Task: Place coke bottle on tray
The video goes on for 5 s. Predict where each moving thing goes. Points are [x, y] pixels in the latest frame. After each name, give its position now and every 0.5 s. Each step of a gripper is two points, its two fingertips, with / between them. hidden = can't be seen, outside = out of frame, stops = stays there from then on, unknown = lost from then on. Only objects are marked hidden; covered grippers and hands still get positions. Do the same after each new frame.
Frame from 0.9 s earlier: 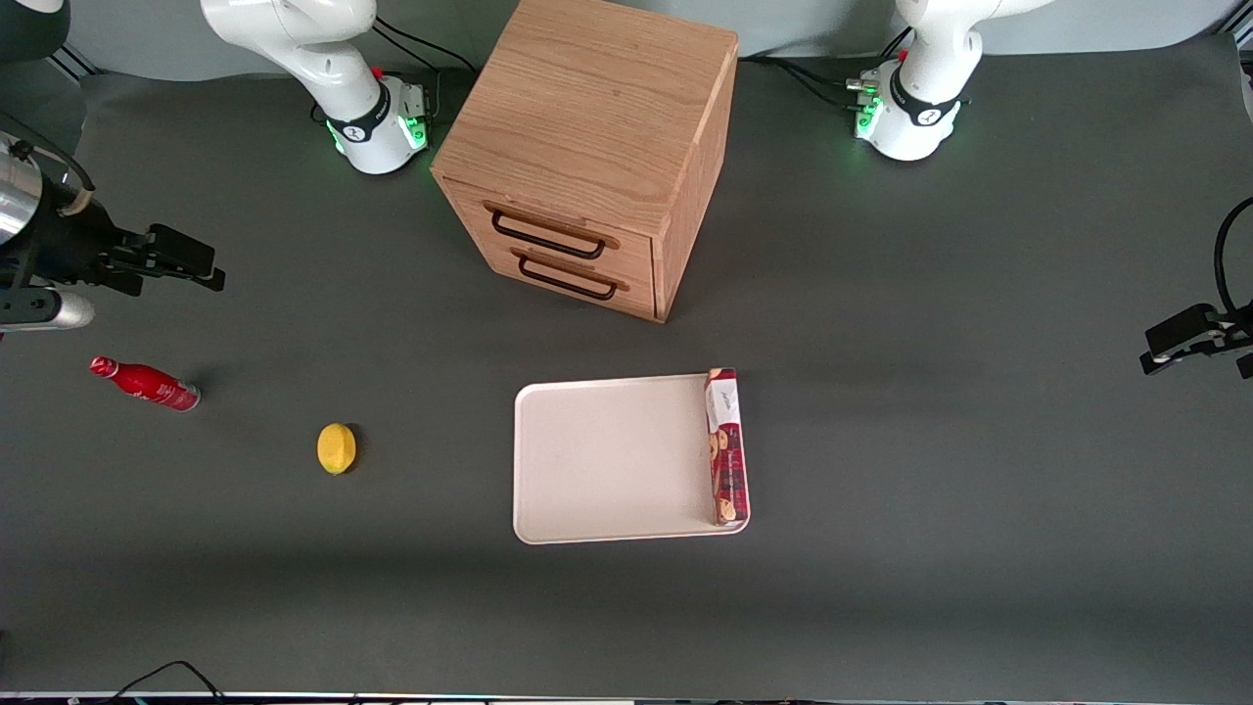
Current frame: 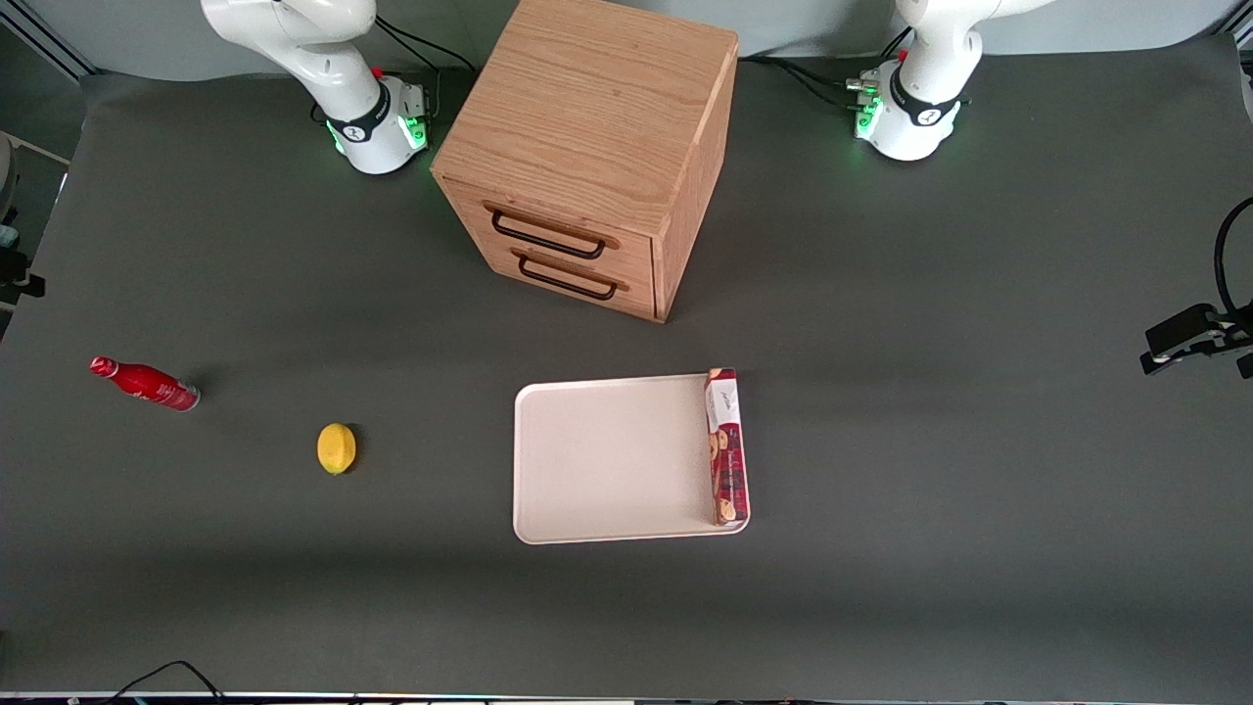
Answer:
red coke bottle: [149, 384] [149, 384] [149, 384] [149, 384] [141, 379] [133, 373] [96, 368] [155, 360] [378, 369] [502, 410] [531, 426]
left gripper: [29, 260]/[43, 288] [85, 328]/[93, 349] [135, 348]/[137, 369] [133, 345]/[135, 366] [115, 339]/[120, 362] [95, 334]/[103, 359] [84, 331]/[94, 356] outside [360, 300]/[360, 336] [515, 368]/[506, 392] [553, 397]/[542, 416]

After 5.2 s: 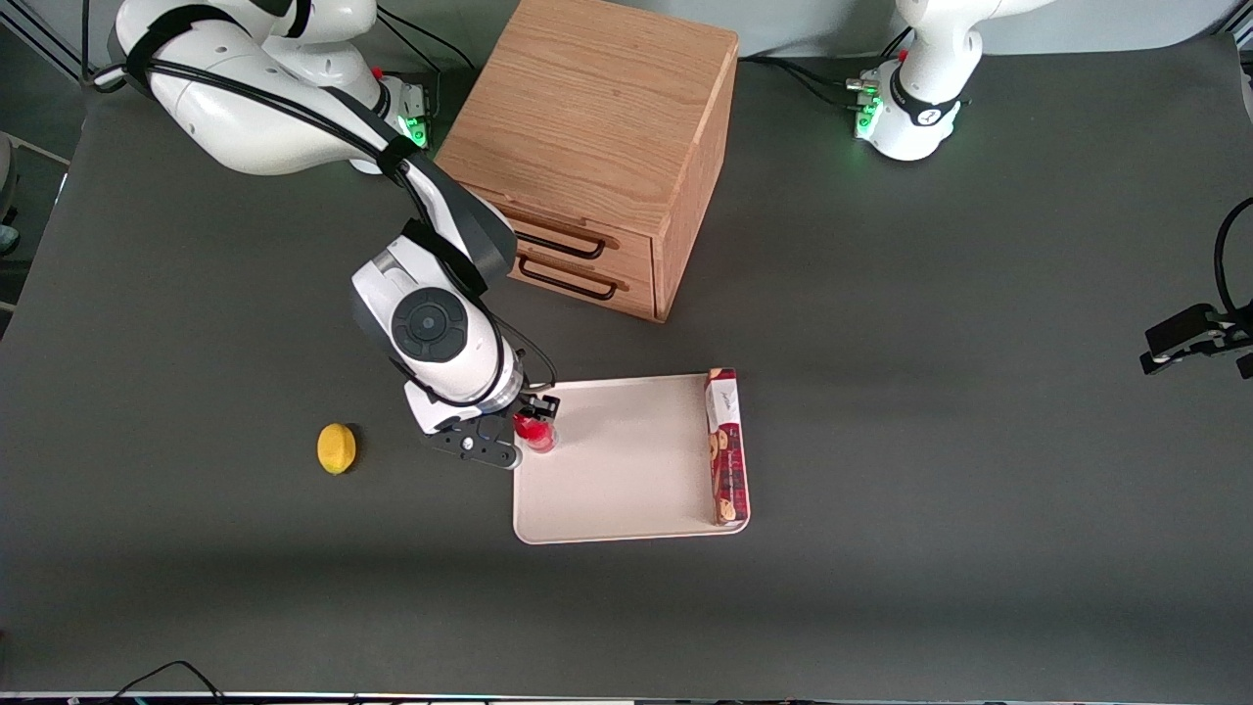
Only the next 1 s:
left gripper: [556, 401]/[544, 419] [470, 344]/[465, 370] [255, 266]/[257, 294]

